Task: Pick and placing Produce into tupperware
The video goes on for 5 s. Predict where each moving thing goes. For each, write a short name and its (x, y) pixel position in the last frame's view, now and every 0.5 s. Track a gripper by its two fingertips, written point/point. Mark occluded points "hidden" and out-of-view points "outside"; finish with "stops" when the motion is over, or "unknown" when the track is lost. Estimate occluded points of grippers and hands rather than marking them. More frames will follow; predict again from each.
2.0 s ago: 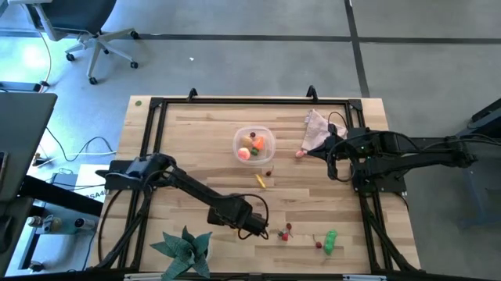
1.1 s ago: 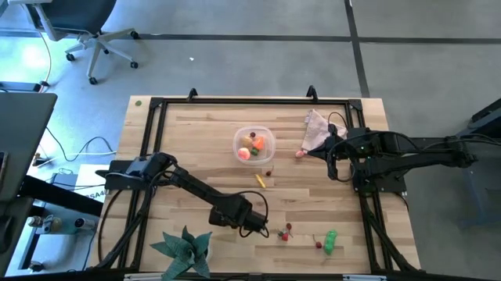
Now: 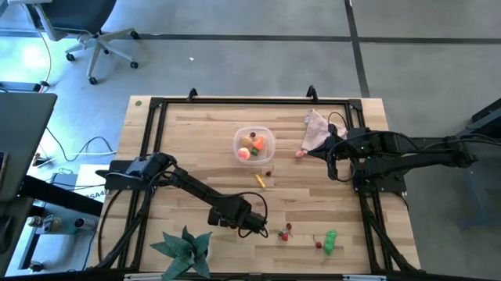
robot's left gripper: (232, 223)/(239, 224) (233, 223)/(238, 224) (235, 224)/(237, 224) (235, 224)/(237, 224) (237, 207)/(239, 207) (253, 158)/(255, 158) (252, 145)/(254, 146) (252, 149)/(254, 150) (251, 145)/(252, 145) stops

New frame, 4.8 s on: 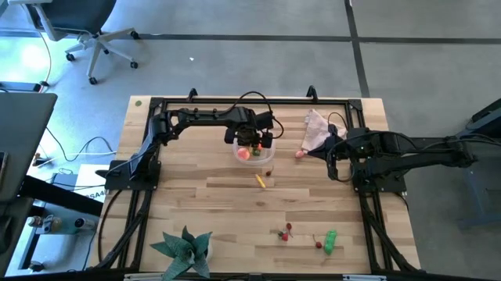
robot's left gripper: (250, 146)/(253, 146) (248, 147)/(253, 147) (252, 167)/(258, 165) (257, 184)/(262, 182) (261, 186)/(266, 183) (258, 185)/(267, 179) (255, 185)/(264, 180) (254, 186)/(263, 180) (253, 186)/(260, 182) (253, 185)/(258, 183) (253, 184)/(256, 183)

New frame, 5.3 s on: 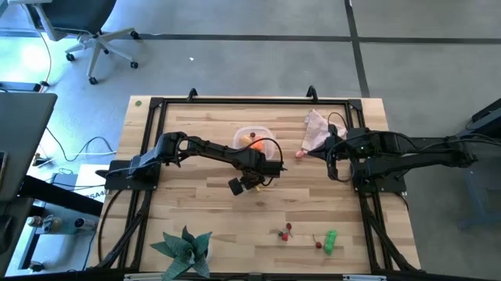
yellow baby corn: (256, 183) (254, 182) (253, 162) (252, 143) (252, 144) (251, 146) (251, 146) (251, 147) (250, 147) (250, 147) hidden
robot's left gripper: (254, 184)/(255, 183) (253, 182)/(254, 182) (253, 150)/(255, 149) (250, 137)/(252, 137) (252, 144)/(254, 144) (251, 143)/(253, 143) (250, 143)/(252, 143) (248, 144)/(254, 143) (247, 145)/(253, 144) (248, 150)/(255, 151) (257, 162)/(263, 166)

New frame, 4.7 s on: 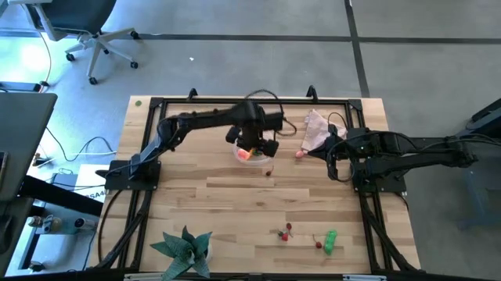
robot's left gripper: (250, 152)/(256, 155) (262, 169)/(268, 172) (265, 168)/(271, 171) (265, 172)/(271, 175) (266, 172)/(272, 176) (266, 171)/(274, 176) (266, 172)/(273, 177) (266, 172)/(272, 176) stops

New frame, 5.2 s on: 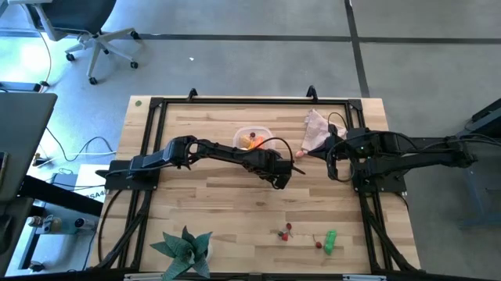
dark red cherry: hidden hidden hidden hidden (255, 138) (255, 140) (256, 141) (258, 142) (258, 142) (258, 142) (258, 148)
orange toy carrot: (258, 146) (258, 146) hidden (258, 146) (258, 146) (258, 146) (258, 146) (261, 147) (262, 148) (263, 148) (264, 155)
robot's left gripper: (268, 173)/(270, 174) (268, 173)/(270, 174) (269, 166)/(271, 168) (256, 138)/(258, 138) (253, 137)/(256, 137) (252, 139)/(255, 140) (253, 139)/(255, 140) (251, 138)/(257, 139) (250, 118)/(253, 119) (248, 118)/(250, 120) (248, 131)/(250, 132)

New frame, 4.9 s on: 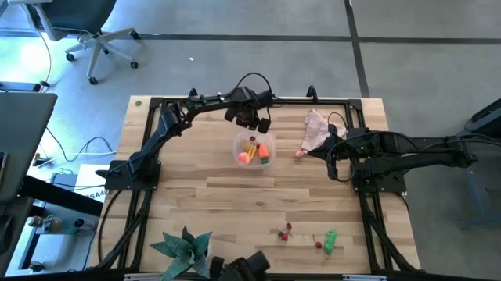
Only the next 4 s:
dark red cherry: (253, 138) (254, 148) stops
orange toy carrot: (264, 153) (265, 163) stops
robot's left gripper: (248, 128)/(250, 129) (249, 136)/(252, 137) (247, 130)/(250, 131) (244, 126)/(247, 128) (244, 126)/(245, 126) (244, 138)/(244, 138) (237, 137)/(237, 138) (227, 135)/(227, 135) (224, 143)/(224, 143)

